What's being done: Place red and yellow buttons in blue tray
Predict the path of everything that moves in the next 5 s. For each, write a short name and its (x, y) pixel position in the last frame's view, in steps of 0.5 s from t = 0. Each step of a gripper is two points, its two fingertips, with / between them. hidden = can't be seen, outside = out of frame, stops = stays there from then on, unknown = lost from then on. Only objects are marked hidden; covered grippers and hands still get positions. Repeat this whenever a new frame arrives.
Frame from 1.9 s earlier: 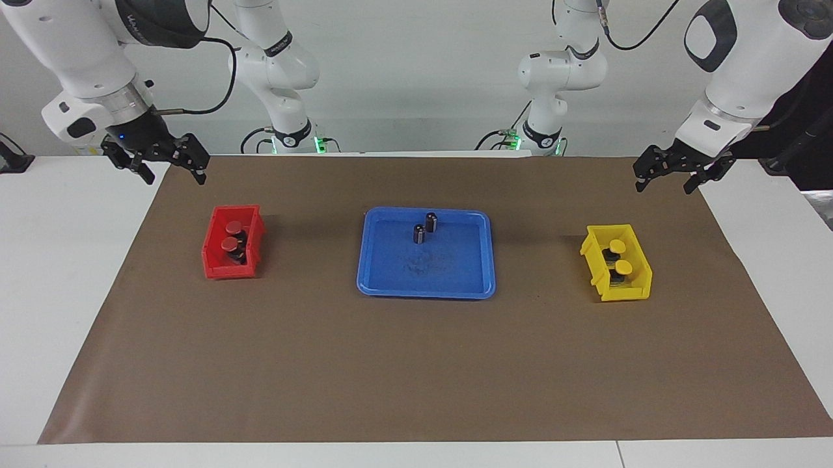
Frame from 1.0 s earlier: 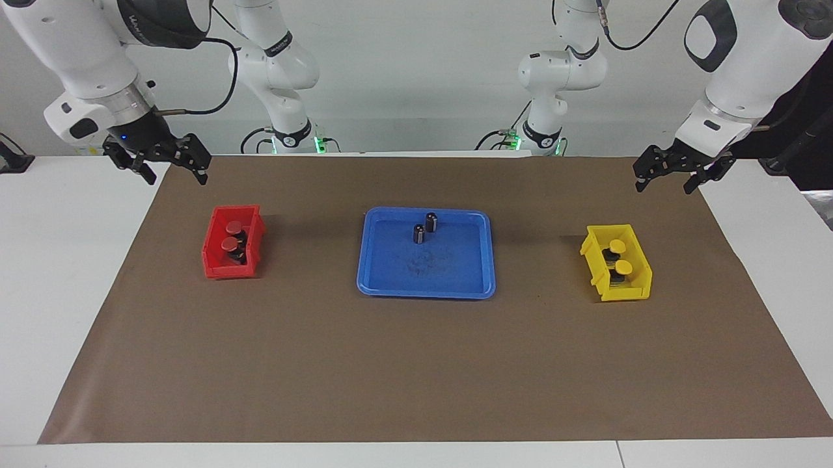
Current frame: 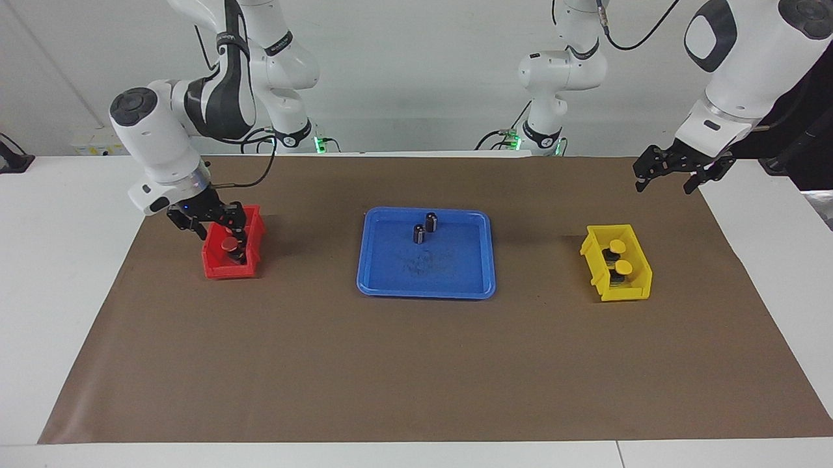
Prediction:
red push button: (233, 248) (233, 248) (233, 248) (232, 248) (228, 246) (238, 236) (374, 239) (419, 263) stops
yellow push button: (621, 272) (621, 272) (621, 272) (621, 272) (621, 272) (621, 272) (621, 272) (621, 272) (621, 272) (622, 272) (611, 253)
robot's left gripper: (642, 189)/(687, 190) (642, 189)/(687, 190) (642, 189)/(687, 190) (642, 189)/(687, 190) (642, 189)/(687, 190) (642, 189)/(687, 190) (641, 190)/(686, 191) (629, 244)/(667, 244) (623, 273)/(649, 272) (615, 270)/(640, 270) (629, 261)/(645, 261)
robot's right gripper: (206, 238)/(238, 237) (213, 249)/(241, 248) (217, 250)/(243, 249) (217, 249)/(242, 247) (222, 248)/(238, 248) (217, 231)/(236, 230) (376, 235)/(394, 236) (416, 265)/(432, 268) (407, 265)/(436, 269) (273, 235)/(308, 234) (209, 221)/(239, 218)

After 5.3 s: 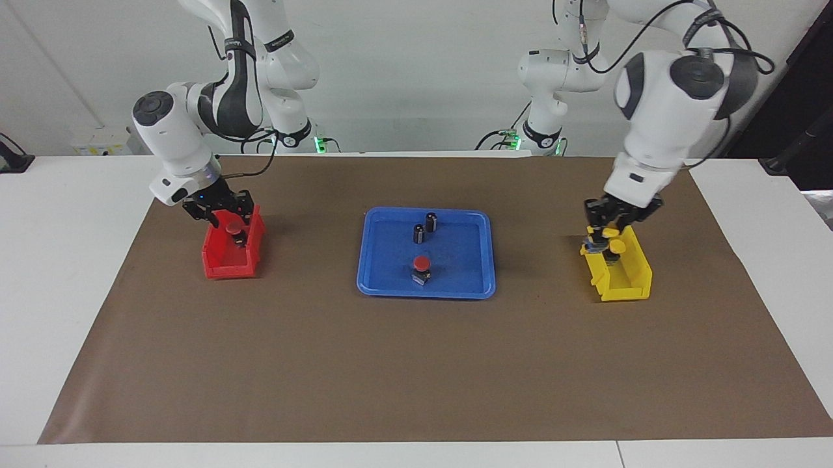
red push button: (237, 233) (237, 233) (237, 233) (236, 233) (228, 227) (292, 227) (360, 243) (381, 263) stops
yellow push button: (603, 239) (475, 237) (453, 249) (453, 256) stops
robot's left gripper: (590, 234)/(608, 231) (467, 236)/(483, 235) (447, 249)/(462, 247) (448, 257)/(462, 255) (442, 255)/(468, 251) (499, 240)/(536, 236) (596, 248)/(633, 245) (610, 249)/(643, 246) (604, 249)/(633, 246) (609, 250)/(634, 248) (611, 252)/(632, 250)
robot's right gripper: (218, 226)/(247, 224) (218, 232)/(244, 230) (218, 234)/(243, 231) (223, 233)/(245, 230) (222, 229)/(237, 227) (265, 222)/(282, 221) (376, 248)/(392, 249) (375, 262)/(390, 263) (372, 264)/(392, 266) (321, 255)/(359, 262) (208, 198)/(252, 202)

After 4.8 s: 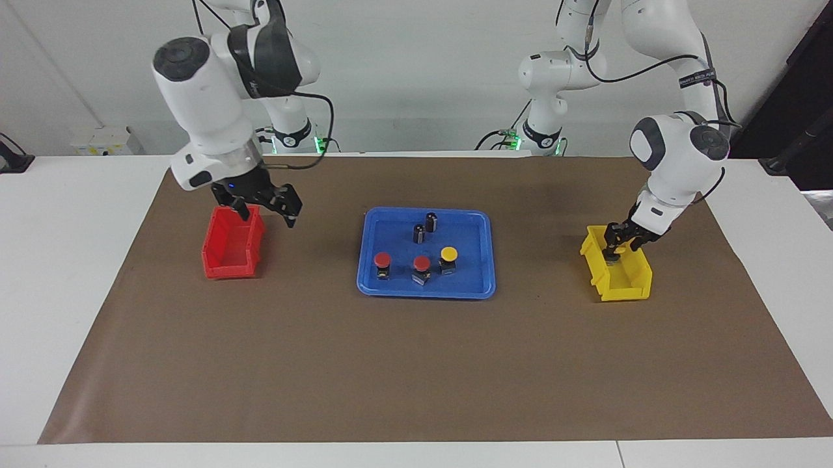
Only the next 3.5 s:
yellow push button: (614, 251) (616, 250) (589, 215) (492, 239) (477, 261) stops
robot's left gripper: (611, 252)/(633, 250) (613, 252)/(627, 251) (587, 211)/(605, 210) (484, 239)/(500, 239) (470, 258)/(486, 258) (469, 260)/(488, 260) (486, 239)/(524, 236) (593, 185)/(636, 187)
robot's right gripper: (251, 220)/(293, 226) (150, 180)/(196, 182) (150, 182)/(197, 182) (153, 182)/(200, 181) (168, 183)/(215, 181) stops

